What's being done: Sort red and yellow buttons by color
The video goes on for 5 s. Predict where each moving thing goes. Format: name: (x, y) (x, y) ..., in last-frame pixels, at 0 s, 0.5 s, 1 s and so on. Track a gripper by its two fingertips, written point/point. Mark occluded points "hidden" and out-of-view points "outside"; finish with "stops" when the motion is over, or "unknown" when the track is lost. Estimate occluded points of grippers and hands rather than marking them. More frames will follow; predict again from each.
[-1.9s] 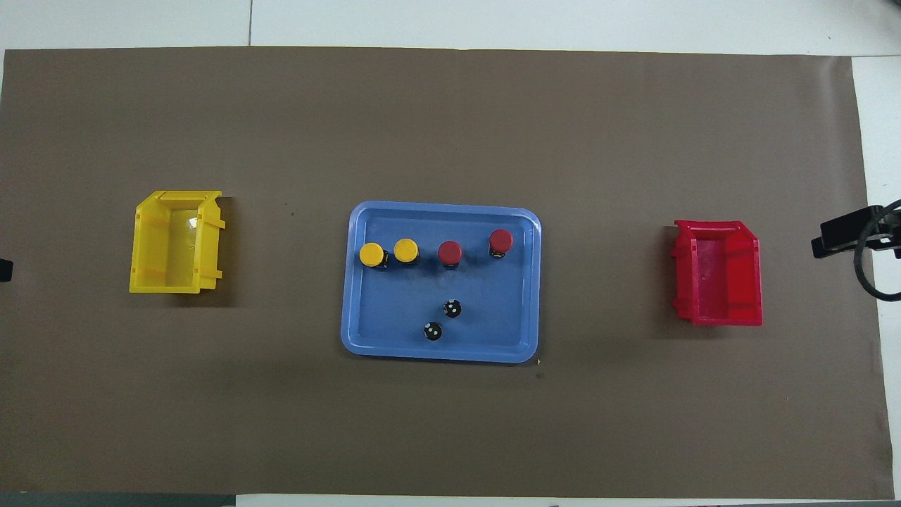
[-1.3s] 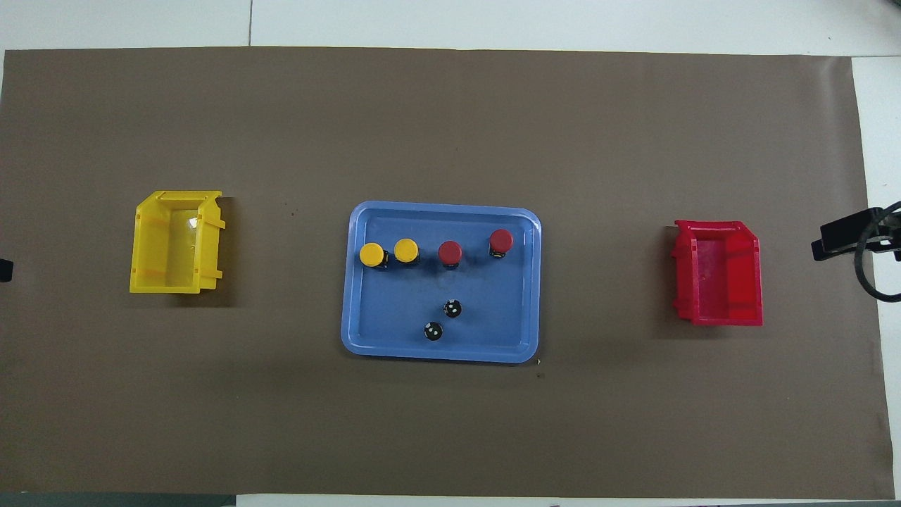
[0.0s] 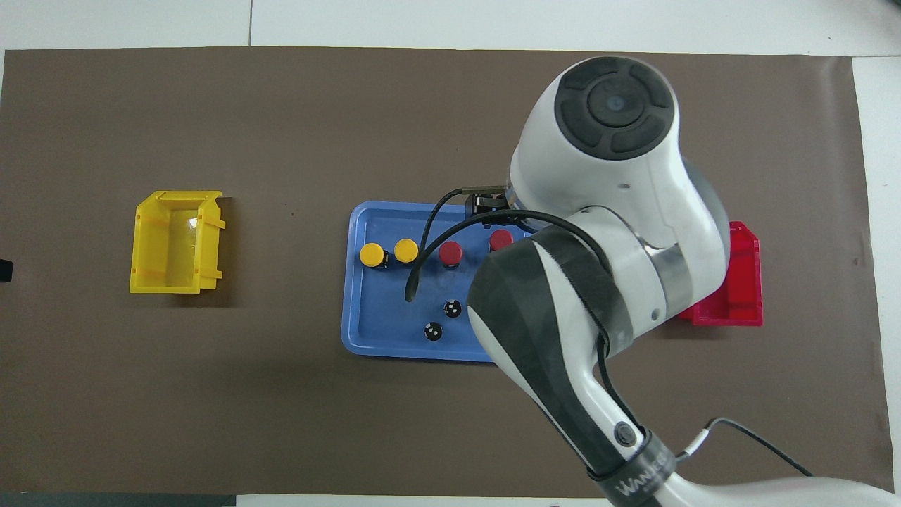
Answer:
red button: (500, 242) (500, 242) (500, 242) hidden hidden hidden (694, 250) (733, 279) (724, 289) (719, 295) (718, 296)
robot's left gripper: (10, 270)/outside (10, 270)/outside (10, 270)/outside (10, 270)/outside (10, 270)/outside (17, 274)/outside (172, 254)/(95, 259) (334, 253)/(276, 258) (366, 237)/(319, 241) (392, 243)/(347, 248) (388, 247)/(350, 250)
robot's right gripper: (561, 220)/(495, 219) (542, 240)/(485, 238) (530, 237)/(479, 236) (521, 238)/(479, 237) (510, 240)/(488, 241) (573, 217)/(548, 219) (749, 243)/(724, 249) (754, 274)/(732, 279) (736, 285)/(714, 290) (732, 289)/(710, 294) (734, 289)/(707, 295)

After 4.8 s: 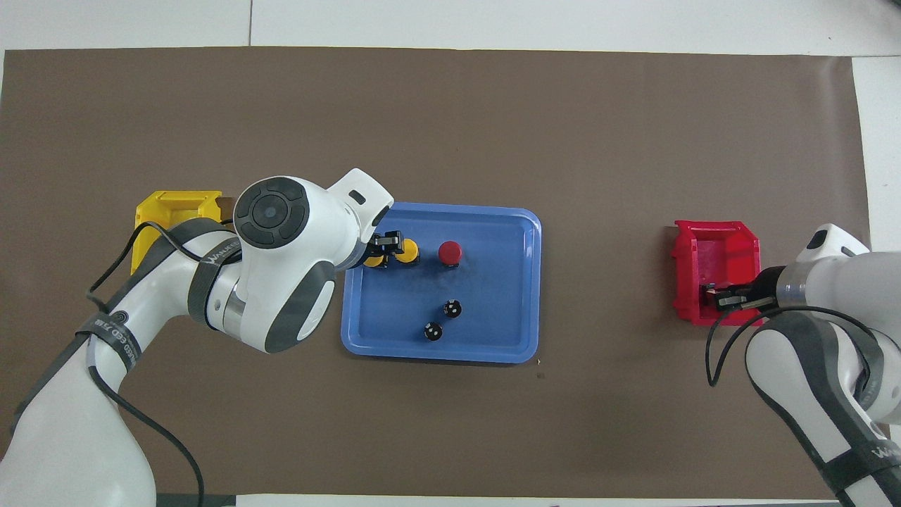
red button: (449, 254) (449, 254) (449, 254) (449, 254) (449, 254) (449, 254) hidden hidden hidden hidden (591, 210)
yellow button: (373, 255) (373, 255) (334, 252) (220, 245) (167, 250) (163, 256) (170, 260) (172, 261) (172, 261) (172, 261) hidden
robot's left gripper: (389, 245)/(350, 249) (385, 250)/(352, 253) (374, 249)/(351, 252) (220, 236)/(194, 239) (166, 241)/(142, 245) (169, 248)/(146, 252) (178, 252)/(155, 256) (181, 253)/(159, 257) (174, 250)/(132, 255) (232, 229)/(173, 232) (350, 232)/(294, 240)
robot's right gripper: (731, 289)/(709, 294) (737, 285)/(708, 293) (755, 270)/(723, 280) (629, 232)/(587, 238) (481, 232)/(437, 235) (473, 229)/(432, 232) (476, 240)/(436, 243) (472, 247)/(433, 250) (468, 252)/(438, 254) (465, 247)/(446, 248) (614, 210)/(592, 212)

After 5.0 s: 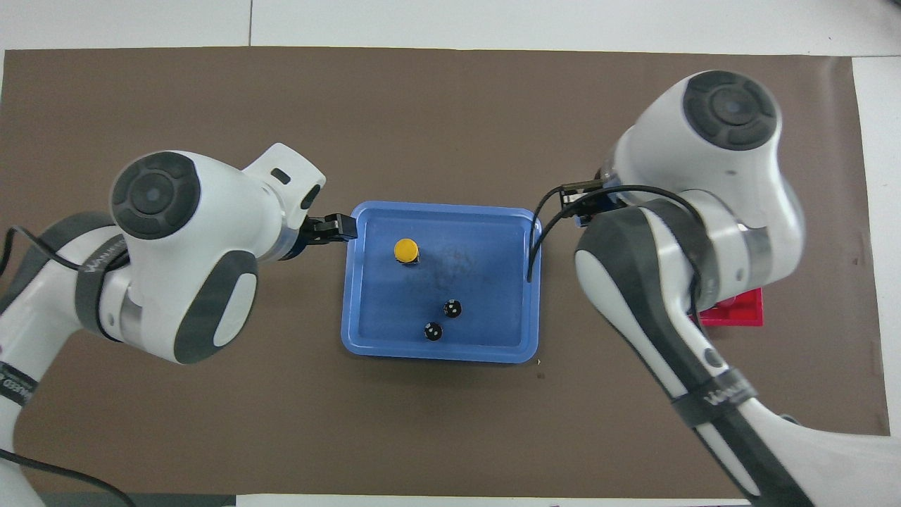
red button: (591, 210) (719, 221) (724, 243) (722, 254) stops
yellow button: (405, 252) (405, 252) (405, 252) (408, 254) (407, 255) (386, 249) (291, 207) (203, 193) (165, 191) (170, 206) (174, 216)
robot's left gripper: (356, 233)/(301, 241) (417, 246)/(369, 253) (428, 240)/(386, 248) (414, 239)/(392, 243) (414, 241)/(393, 244) (407, 242)/(384, 246) (279, 181)/(255, 187) (175, 169)/(151, 172) (171, 179)/(147, 179) (176, 193)/(153, 193) (184, 204)/(162, 203)
robot's right gripper: (624, 210)/(602, 212) (743, 217)/(722, 220) (739, 240)/(719, 244) (738, 249)/(719, 252) (732, 255)/(713, 258) (731, 255)/(711, 258) (734, 254)/(707, 257) (748, 243)/(719, 247) (814, 225)/(754, 234) (891, 210)/(817, 222) (894, 212)/(819, 219)

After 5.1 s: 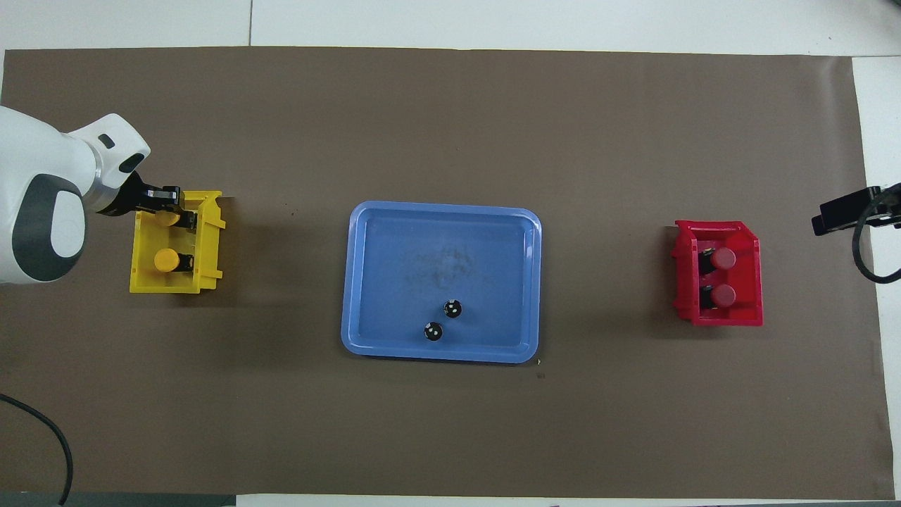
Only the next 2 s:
robot's left gripper: (182, 204)/(160, 204) (181, 206)/(158, 206) (190, 206)/(153, 205) (166, 197)/(109, 196) (111, 198)/(42, 197)
robot's right gripper: (897, 217)/(821, 224) (900, 226)/(825, 232) outside/(830, 232) outside/(838, 231) outside/(836, 230)

